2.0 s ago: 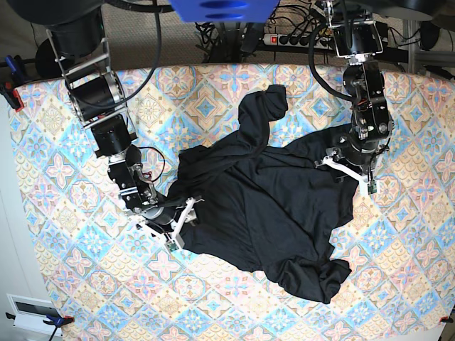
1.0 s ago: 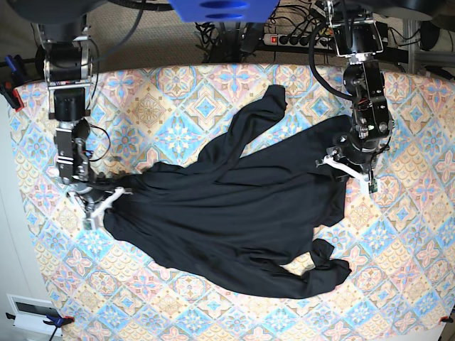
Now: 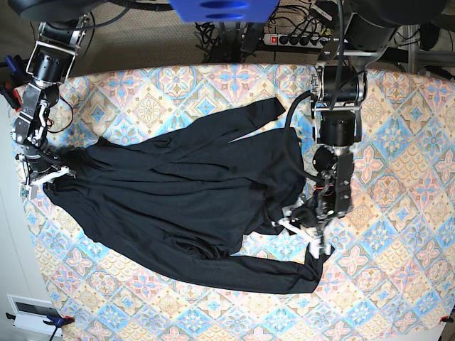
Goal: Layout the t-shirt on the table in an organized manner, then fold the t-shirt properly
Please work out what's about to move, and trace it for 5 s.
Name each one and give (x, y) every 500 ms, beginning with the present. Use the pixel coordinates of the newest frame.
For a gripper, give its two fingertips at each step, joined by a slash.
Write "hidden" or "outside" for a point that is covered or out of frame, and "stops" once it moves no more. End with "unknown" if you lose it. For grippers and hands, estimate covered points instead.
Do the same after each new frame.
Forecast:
black long-sleeved t-shirt: (192, 198) (192, 198) (195, 200) (203, 210) (201, 211) (199, 212) (200, 211) (206, 207) (212, 191) (217, 181) (213, 183)
robot's left gripper: (299, 225)/(286, 228) (281, 227)/(270, 227) (332, 256)/(331, 257) (376, 254)/(374, 255) (364, 215)/(349, 218) (323, 177)/(308, 180) (331, 188)/(331, 188) (385, 203)/(385, 203) (371, 135)/(370, 135) (366, 106)/(366, 106) (371, 129)/(358, 129)
robot's right gripper: (58, 185)/(56, 185) (57, 186)/(56, 186) (59, 186)/(57, 186) (70, 187)/(69, 186) (74, 185)/(73, 185) (74, 186)/(73, 185) (73, 197)/(71, 197) (84, 173)/(82, 173) (64, 165)/(62, 165) (63, 164)/(62, 164) (63, 159)/(61, 160)

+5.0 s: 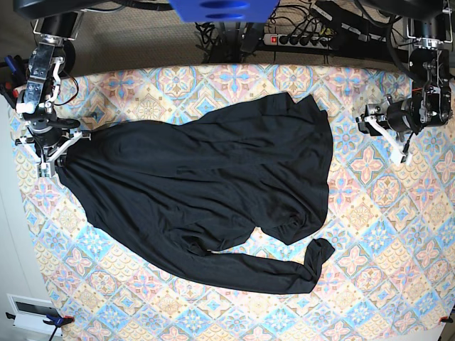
black long-sleeved t-shirt: (213, 183) (213, 183) (213, 183) (212, 186) (211, 197) (211, 196) (210, 195) (210, 195) (212, 195) (222, 197) (230, 191)
robot's left gripper: (371, 129)/(358, 129) (361, 203)/(345, 207) (296, 235)/(278, 234) (275, 238)/(274, 238) (363, 307)/(362, 307) (357, 275)/(349, 278) (332, 236)/(316, 238) (324, 165)/(309, 165) (331, 174)/(330, 174) (410, 186)/(409, 186) (380, 141)/(379, 141)
robot's right gripper: (63, 159)/(61, 160) (61, 160)/(59, 160) (61, 160)/(60, 160) (61, 161)/(60, 161) (62, 160)/(60, 160) (62, 162)/(60, 162) (69, 165)/(67, 165) (70, 164)/(69, 164) (70, 167)/(68, 167) (85, 173)/(84, 174) (97, 155)/(96, 155)

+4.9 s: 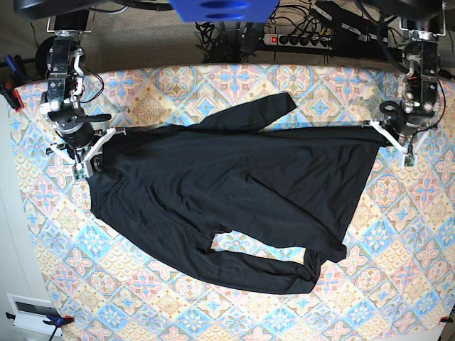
black long-sleeved t-shirt: (230, 191) (230, 191) (230, 190) (230, 191) (230, 192) (230, 189) (227, 187) (219, 182) (214, 180) stops
robot's left gripper: (388, 144)/(387, 144) (366, 133)/(365, 132) (380, 136)/(377, 136) (334, 120)/(329, 120) (284, 114)/(269, 111) (302, 94)/(300, 93) (357, 92)/(356, 92) (374, 124)/(372, 123) (351, 97)/(350, 96) (353, 103)/(352, 103) (356, 110)/(353, 108)
robot's right gripper: (98, 163)/(97, 164) (91, 183)/(90, 183) (90, 181)/(88, 181) (90, 181)/(88, 181) (90, 181)/(88, 181) (88, 181)/(86, 181) (81, 158)/(79, 158) (69, 144)/(67, 144) (77, 121)/(69, 122) stops

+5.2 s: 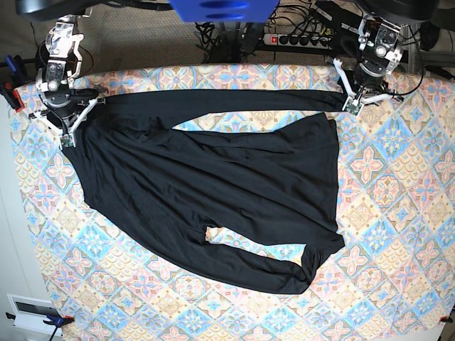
black long-sleeved t-shirt: (214, 180) (214, 180) (214, 180) (214, 180) (214, 180) (214, 179) (218, 177) (228, 174) (232, 173) stops
robot's left gripper: (357, 105)/(346, 99) (350, 127)/(329, 123) (328, 135)/(310, 135) (323, 136)/(322, 136) (338, 141)/(327, 143) (322, 139)/(315, 141) (368, 155)/(367, 155) (388, 148)/(387, 148) (390, 146)/(389, 146) (388, 134)/(387, 134) (392, 115)/(383, 115)
robot's right gripper: (76, 123)/(68, 125) (76, 124)/(68, 126) (76, 125)/(68, 126) (81, 123)/(73, 124) (80, 123)/(73, 124) (80, 126)/(72, 127) (80, 126)/(72, 127) (112, 127)/(104, 129) (99, 134)/(86, 137) (106, 171)/(93, 175) (93, 189)/(81, 191)

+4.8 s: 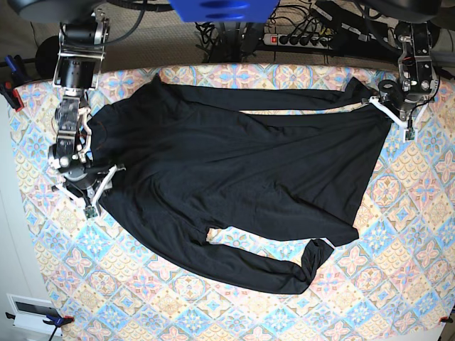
black long-sleeved t-shirt: (233, 171) (232, 171) (232, 171) (232, 171) (232, 172) (228, 176) (223, 182) (220, 185) (220, 185) (220, 187) (223, 193)
robot's left gripper: (389, 118)/(384, 118) (393, 116)/(381, 117) (393, 121)/(381, 122) (398, 130)/(386, 133) (400, 135)/(388, 138) (400, 139)/(388, 143) (403, 158)/(391, 162) (376, 197)/(364, 201) (338, 208)/(326, 211) (334, 239)/(334, 239) (360, 283)/(359, 284)
robot's right gripper: (103, 187)/(91, 190) (95, 189)/(79, 192) (95, 190)/(78, 193) (116, 188)/(100, 194) (113, 195)/(107, 197) (95, 221)/(94, 221) (83, 252)/(78, 252) (94, 226)/(86, 227) (102, 207)/(95, 209) (108, 192)/(101, 195) (104, 185)/(96, 188)

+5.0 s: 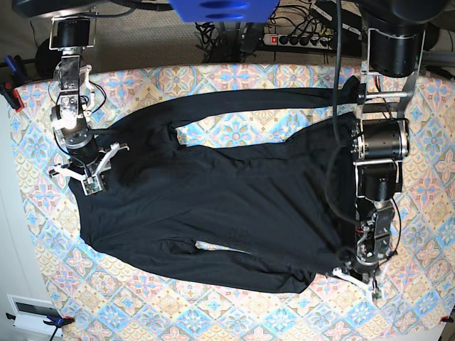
black long-sleeved t-shirt: (223, 193) (227, 195) (225, 195) (225, 195) (227, 194) (236, 192) (238, 191) (238, 190) (238, 190) (237, 189) (235, 188)
robot's left gripper: (357, 281)/(356, 282) (378, 258)/(364, 263) (367, 193)/(353, 199) (357, 141)/(343, 146) (347, 141)/(346, 142) (391, 158)/(390, 158) (384, 148)/(384, 149) (382, 148)/(381, 148) (376, 147)/(376, 147) stops
robot's right gripper: (104, 185)/(96, 188) (107, 186)/(99, 188) (109, 175)/(101, 178) (109, 175)/(101, 178) (109, 175)/(101, 178) (110, 175)/(102, 178) (125, 164)/(117, 165) (118, 144)/(105, 143) (125, 131)/(109, 129) (143, 133)/(127, 131) (114, 138)/(114, 138)

